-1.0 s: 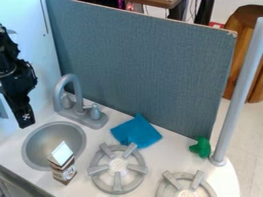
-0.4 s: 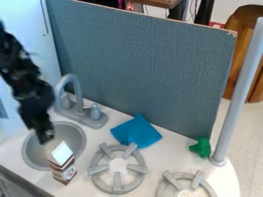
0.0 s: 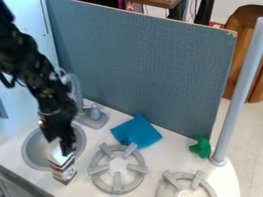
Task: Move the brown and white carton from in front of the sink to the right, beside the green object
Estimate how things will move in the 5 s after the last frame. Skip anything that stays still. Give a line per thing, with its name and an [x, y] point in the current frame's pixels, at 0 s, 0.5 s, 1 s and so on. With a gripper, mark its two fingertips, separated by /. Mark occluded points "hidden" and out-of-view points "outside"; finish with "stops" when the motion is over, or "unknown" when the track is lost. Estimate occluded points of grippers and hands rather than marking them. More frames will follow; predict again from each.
brown and white carton: [62, 164] [62, 164] [62, 164] [62, 164] [62, 164] [62, 164] [62, 165] [64, 157] [99, 133] [140, 123] [156, 129]
black robot gripper: [68, 155]/[50, 141] [72, 160]/[56, 147] [72, 163]/[56, 149] [67, 159]/[50, 145] [65, 161]/[48, 146] [64, 165]/[48, 150] [64, 167]/[51, 154] [66, 158]/[54, 145] [102, 134]/[91, 121] [144, 125]/[135, 113] [161, 131]/[152, 118]

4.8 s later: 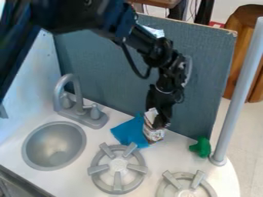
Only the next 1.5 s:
brown and white carton: [154, 126] [160, 133] [167, 141] [173, 148]
black robot gripper: [158, 127]/[150, 115] [165, 136]/[156, 123] [171, 144]/[163, 131] [178, 152]/[170, 138]

